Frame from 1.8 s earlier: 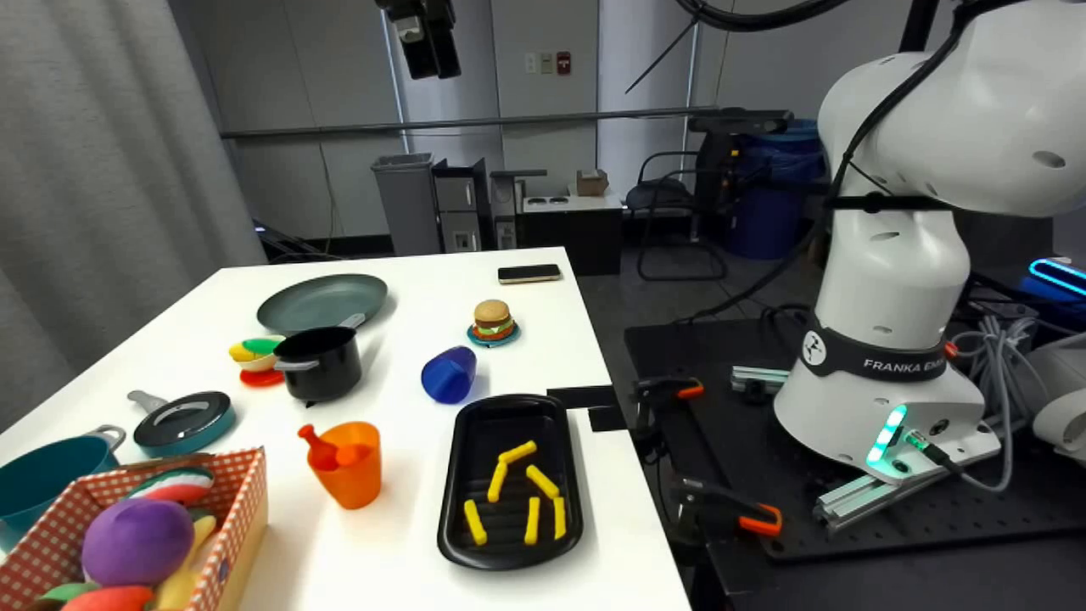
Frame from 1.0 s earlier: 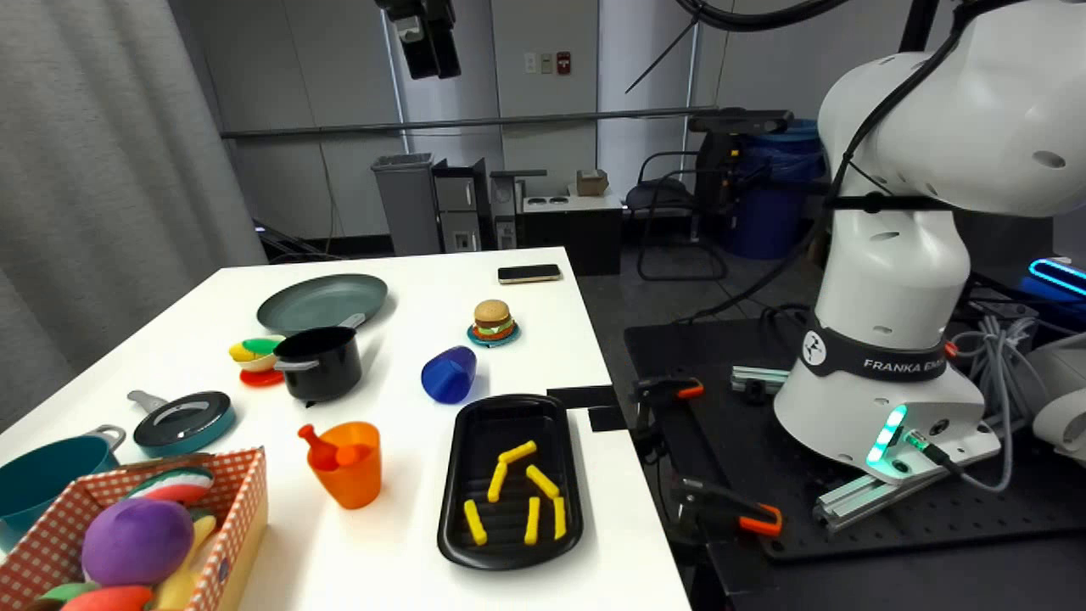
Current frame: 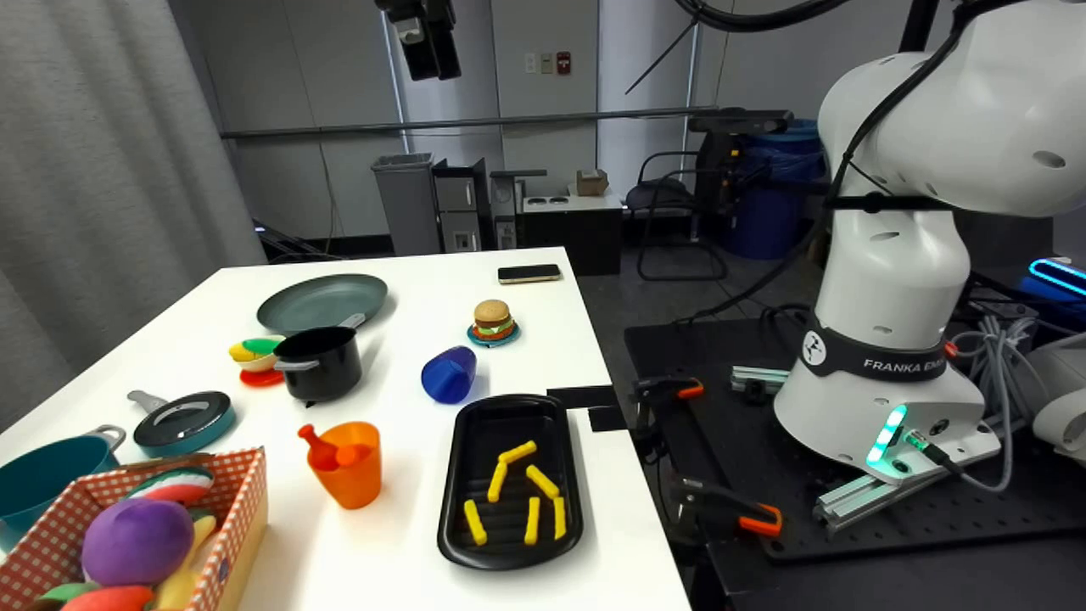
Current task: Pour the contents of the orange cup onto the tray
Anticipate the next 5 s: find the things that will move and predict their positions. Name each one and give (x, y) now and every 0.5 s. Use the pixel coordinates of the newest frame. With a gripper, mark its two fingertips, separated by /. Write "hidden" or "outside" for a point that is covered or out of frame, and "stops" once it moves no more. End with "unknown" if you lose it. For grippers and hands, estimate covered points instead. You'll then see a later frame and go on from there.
gripper: (450, 77)/(428, 79) (445, 95)/(425, 103) (406, 143)/(382, 162) (391, 183)/(367, 212) (393, 187)/(369, 217) (394, 222)/(373, 258) (373, 253)/(347, 292) (373, 276)/(347, 316) (364, 291)/(337, 333) (360, 307)/(333, 350) (370, 321)/(344, 365)

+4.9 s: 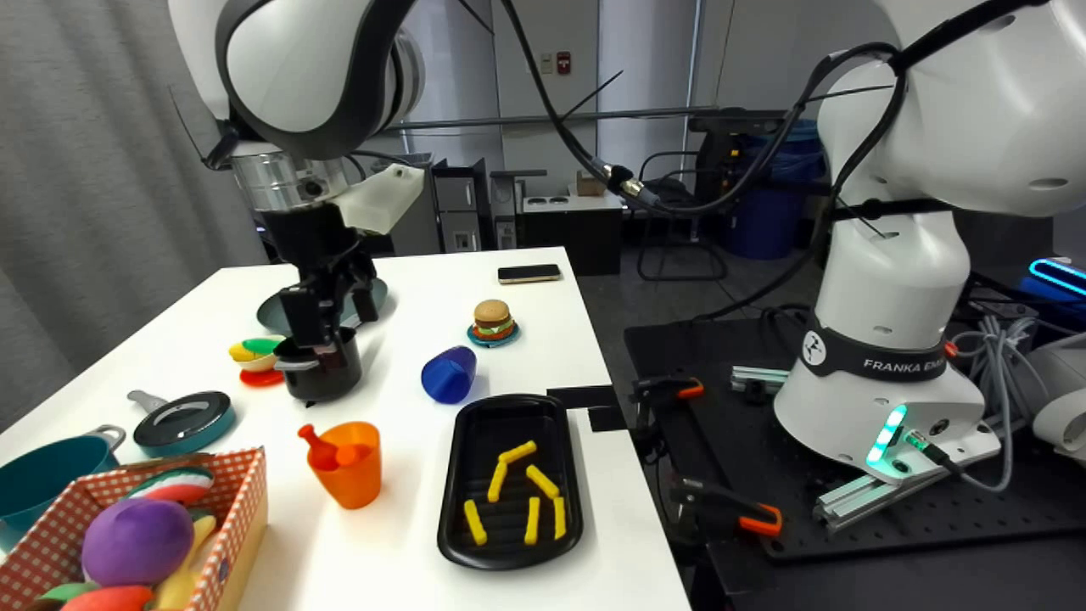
orange cup: (346, 465) (346, 465) (346, 465) (346, 465) (346, 465) (346, 465) (347, 456) (348, 447) (350, 438) (348, 411) (370, 371)
red toy bottle with white label: (331, 458) (331, 458) (331, 458) (331, 458) (331, 458) (331, 458) (331, 451) (332, 444) (333, 436) (333, 408) (356, 365)
red toy ketchup bottle: (353, 463) (353, 463) (353, 463) (353, 463) (353, 463) (353, 463) (354, 455) (354, 447) (355, 438) (353, 411) (376, 369)
gripper: (369, 320)/(342, 363) (376, 331)/(350, 375) (377, 344)/(353, 389) (377, 357)/(353, 403) (370, 368)/(345, 415) (377, 375)/(354, 421) (384, 388)/(362, 435) (378, 406)/(367, 431) (365, 409)/(363, 412) (364, 389)/(363, 391) (378, 341)/(377, 343)

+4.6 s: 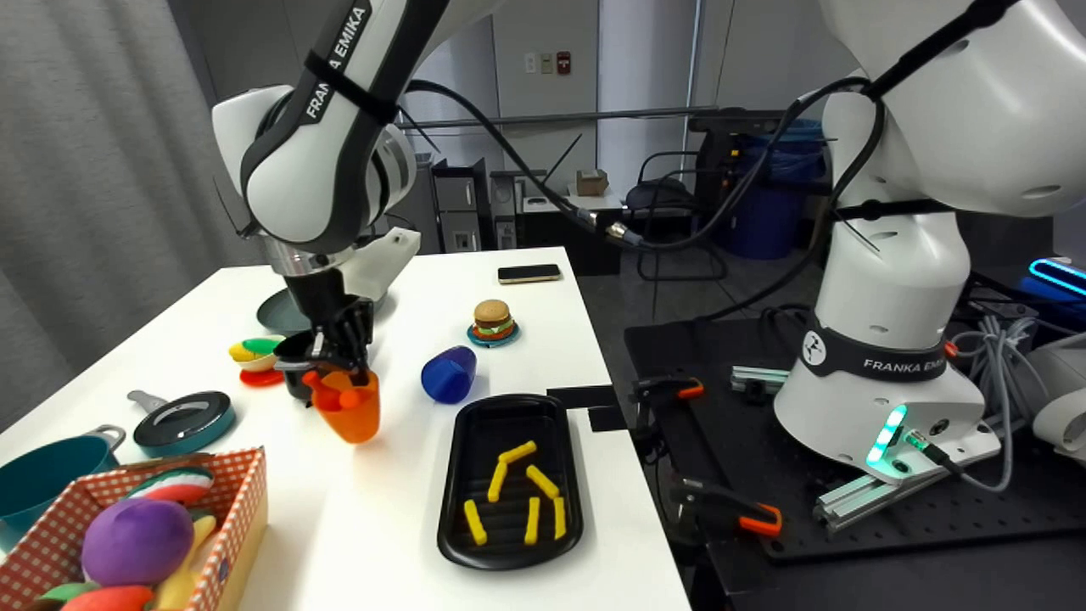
orange cup: (348, 406) (376, 363) (406, 325) (444, 316) (472, 314) (481, 306) (478, 286) (475, 269) (473, 265) (471, 262) (467, 249)
red toy bottle with white label: (333, 402) (362, 356) (392, 314) (430, 304) (458, 305) (467, 301) (466, 286) (464, 272) (464, 270) (465, 267) (462, 255)
red toy ketchup bottle: (353, 406) (382, 360) (413, 319) (452, 309) (481, 308) (491, 304) (490, 288) (487, 273) (488, 271) (490, 269) (487, 256)
gripper: (365, 380)/(363, 382) (384, 332)/(383, 334) (420, 298)/(419, 300) (457, 289)/(457, 291) (482, 288)/(481, 290) (493, 284)/(492, 286) (486, 257)/(485, 259) (482, 241)/(481, 244) (477, 233)/(476, 236) (468, 236)/(468, 239) (462, 216)/(462, 219)

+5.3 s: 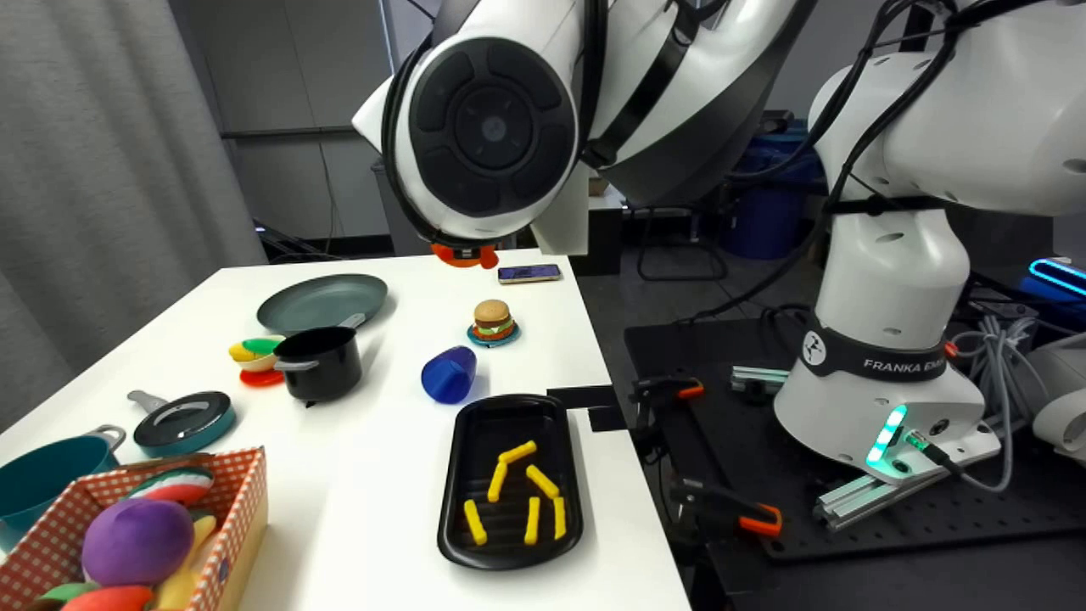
orange cup: (463, 236) hidden (438, 194) hidden hidden hidden hidden hidden (488, 281) (451, 262) (412, 243)
red toy bottle with white label: (458, 243) hidden hidden hidden (478, 397) (499, 421) (527, 457) stops
red toy ketchup bottle: (484, 244) hidden hidden hidden (521, 462) (519, 500) (499, 503) stops
yellow toy fry: (518, 451) (518, 451) (518, 451) (518, 451) (518, 451) (509, 453) (496, 455) stops
gripper: (455, 200)/(455, 204) (439, 172)/(439, 176) (432, 152)/(432, 156) (438, 141)/(437, 145) (439, 145)/(438, 149) (439, 146)/(438, 150) (445, 150)/(445, 153) (471, 192)/(470, 195) (488, 247)/(488, 250) (460, 243)/(459, 246) (417, 196)/(416, 199)

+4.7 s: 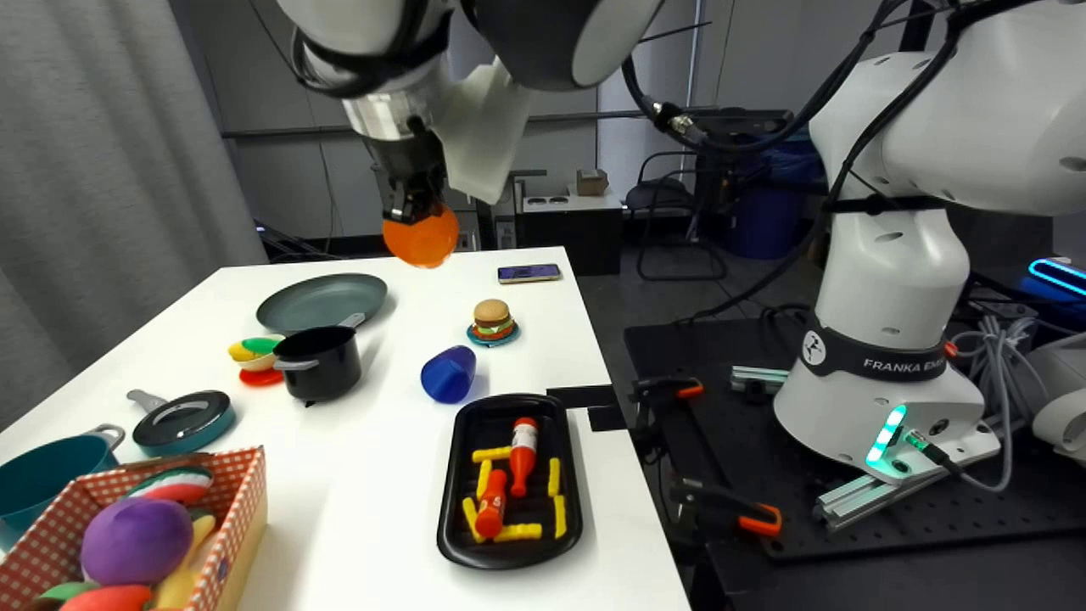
orange cup: (421, 233) (405, 253) (386, 281) (367, 321) (354, 351) (350, 380) (356, 409) (362, 429) (367, 441) stops
gripper: (431, 206)/(430, 209) (415, 212)/(414, 214) (410, 249)/(408, 251) (387, 289)/(386, 292) (374, 321)/(372, 324) (365, 350)/(364, 352) (377, 382)/(375, 385) (377, 399)/(376, 401) (384, 413)/(383, 416) stops

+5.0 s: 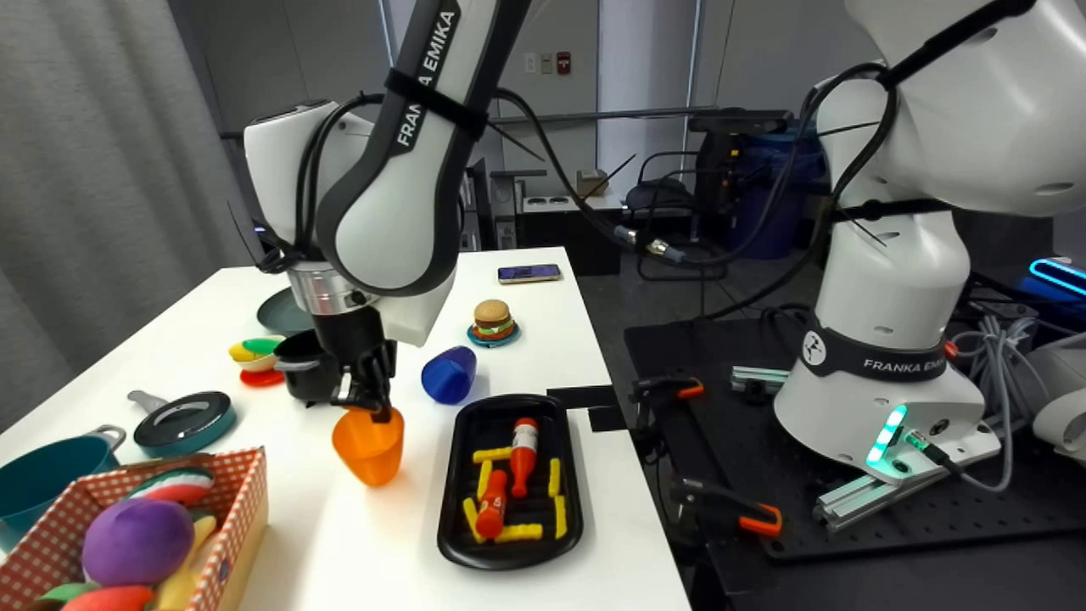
gripper: (384, 416)/(383, 418) (386, 417)/(384, 420) (391, 405)/(375, 436) (389, 388)/(361, 439) (375, 376)/(345, 425) (364, 346)/(330, 392) (380, 310)/(343, 355) (412, 288)/(375, 334) (441, 276)/(406, 321) (472, 273)/(441, 318) (484, 271)/(456, 315)

